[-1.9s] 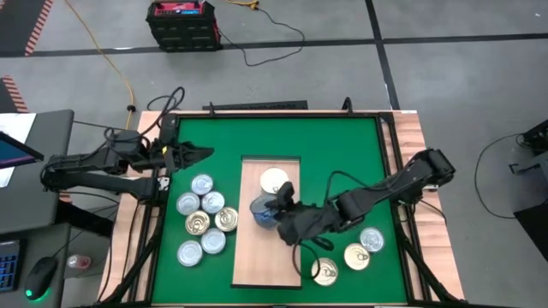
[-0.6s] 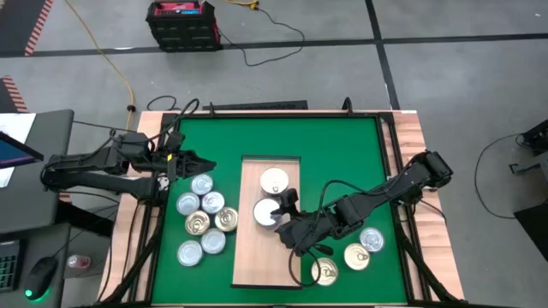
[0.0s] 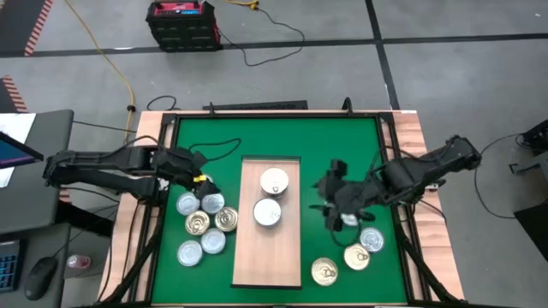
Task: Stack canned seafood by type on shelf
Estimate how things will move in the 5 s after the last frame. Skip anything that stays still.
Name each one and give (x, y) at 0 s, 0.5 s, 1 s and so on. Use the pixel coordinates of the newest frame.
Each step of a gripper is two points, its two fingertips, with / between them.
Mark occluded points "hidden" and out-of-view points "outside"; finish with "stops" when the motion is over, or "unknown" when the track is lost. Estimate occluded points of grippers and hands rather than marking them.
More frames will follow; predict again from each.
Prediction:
blue-labelled can with silver lid: (351, 215) (351, 215) (351, 215) (356, 217) (354, 210) (351, 203) (351, 201) (349, 194) (348, 184) stops
robot's left gripper: (216, 187)/(220, 192) (216, 177)/(221, 182) (214, 170)/(219, 174) (213, 162)/(217, 165) (213, 159)/(217, 162) stops
robot's right gripper: (310, 206)/(313, 186) (341, 212)/(345, 199) (347, 207)/(349, 197) (353, 209)/(353, 204) (353, 199)/(353, 197) (351, 190)/(351, 188) (349, 190)/(350, 186) (351, 184)/(351, 183) (352, 172)/(352, 172) (352, 169)/(354, 166) (350, 174)/(351, 170)

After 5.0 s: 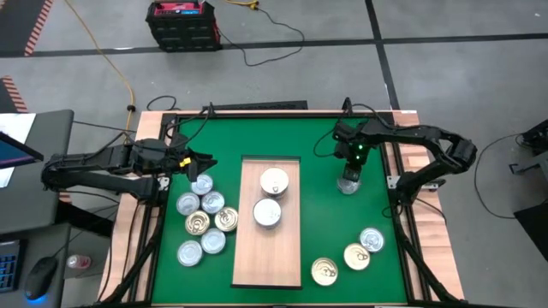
blue-labelled can with silver lid: (348, 184) (348, 184) (348, 183) (348, 183) (348, 181) (355, 177) (360, 173) (359, 171) (358, 171) (351, 180) (316, 195)
robot's right gripper: (350, 174)/(351, 170) (351, 173)/(351, 173) (345, 166)/(346, 165) (350, 174)/(353, 170) (351, 174)/(352, 173) (359, 170)/(359, 170) (354, 158)/(355, 156) (355, 171)/(354, 156) (361, 178)/(360, 162) (357, 185)/(355, 178) (316, 203)/(311, 192)

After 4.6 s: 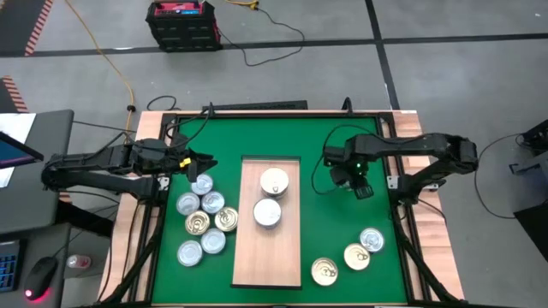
blue-labelled can with silver lid: (349, 182) (307, 198) (265, 214) (265, 210) stops
pink-labelled can with gold lid: (356, 257) (356, 257) (356, 257) (356, 257) (356, 257) (356, 257) (356, 257) (356, 257) (356, 257) (356, 257) (353, 246)
robot's left gripper: (214, 157)/(218, 162) (218, 174)/(218, 180) (230, 187)/(228, 197) (231, 188)/(232, 201) (237, 191)/(238, 205) (237, 201)/(236, 215) (231, 196)/(230, 209) (223, 202)/(221, 214) (223, 190)/(222, 202) (216, 168)/(218, 179) (210, 157)/(213, 168)
robot's right gripper: (354, 187)/(351, 180) (306, 209)/(302, 197) (266, 221)/(264, 208) (264, 216)/(262, 206) (266, 218)/(263, 207) (266, 233)/(262, 216) (265, 228)/(262, 207) (306, 234)/(305, 213) (337, 246)/(333, 229) (357, 251)/(350, 237) (354, 244)/(352, 241)

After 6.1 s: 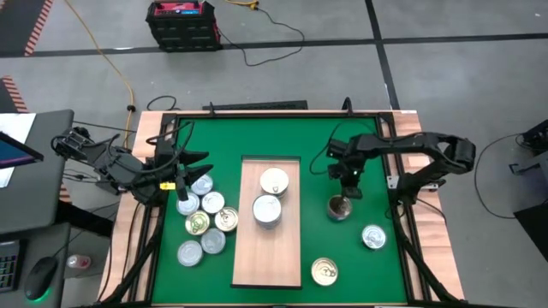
pink-labelled can with gold lid: (339, 208) (338, 205) (338, 204) (338, 204) (339, 203) (339, 203) (340, 203) (340, 203) (340, 201) (340, 190) (343, 184)
robot's right gripper: (342, 195)/(342, 195) (339, 187)/(339, 187) (341, 189)/(341, 183) (343, 193)/(343, 190) (343, 195)/(343, 192) (344, 179)/(345, 178) (346, 191)/(346, 188) (341, 194)/(343, 186) (341, 193)/(341, 192) (344, 180)/(344, 180) (350, 174)/(351, 174)

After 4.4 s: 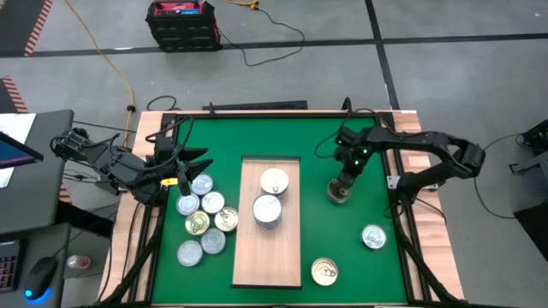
pink-labelled can with gold lid: (339, 192) (342, 184) (343, 185) (344, 186) (344, 186) (344, 189) (333, 192) (308, 181) (287, 176) (275, 179) (273, 181)
robot's left gripper: (209, 150)/(213, 159) (209, 151)/(213, 160) (207, 147)/(212, 155) (209, 147)/(214, 156) (212, 152)/(215, 162) (207, 150)/(209, 160) (208, 156)/(211, 165) (212, 155)/(214, 164) (225, 162)/(228, 171) (230, 160)/(233, 167) (246, 154)/(249, 161)
robot's right gripper: (342, 181)/(343, 181) (347, 180)/(347, 179) (349, 169)/(351, 165) (339, 183)/(347, 169) (337, 182)/(347, 169) (340, 193)/(347, 181) (334, 203)/(334, 192) (314, 186)/(312, 172) (285, 183)/(283, 170) (280, 183)/(277, 171) (279, 187)/(276, 172)

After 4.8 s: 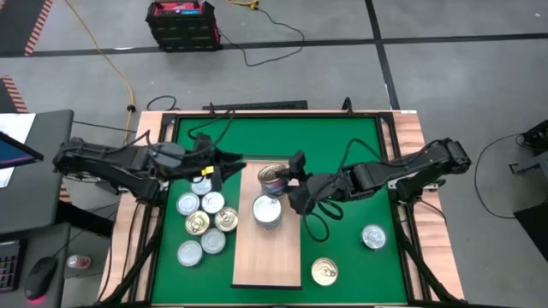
robot's left gripper: (243, 156)/(247, 163) (248, 160)/(250, 167) (248, 161)/(249, 168) (248, 161)/(249, 168) (240, 157)/(240, 164) (238, 149)/(239, 156) (237, 145)/(239, 153) (230, 143)/(231, 151) (215, 137)/(215, 144) (208, 149)/(211, 156) (194, 177)/(196, 187)
robot's right gripper: (278, 186)/(275, 172) (278, 194)/(274, 179) (282, 192)/(277, 175) (285, 191)/(277, 172) (319, 206)/(315, 186) (372, 235)/(367, 222) (368, 228)/(364, 219) (366, 227)/(364, 221) (361, 229)/(359, 221) (355, 240)/(352, 231) (328, 226)/(329, 217)

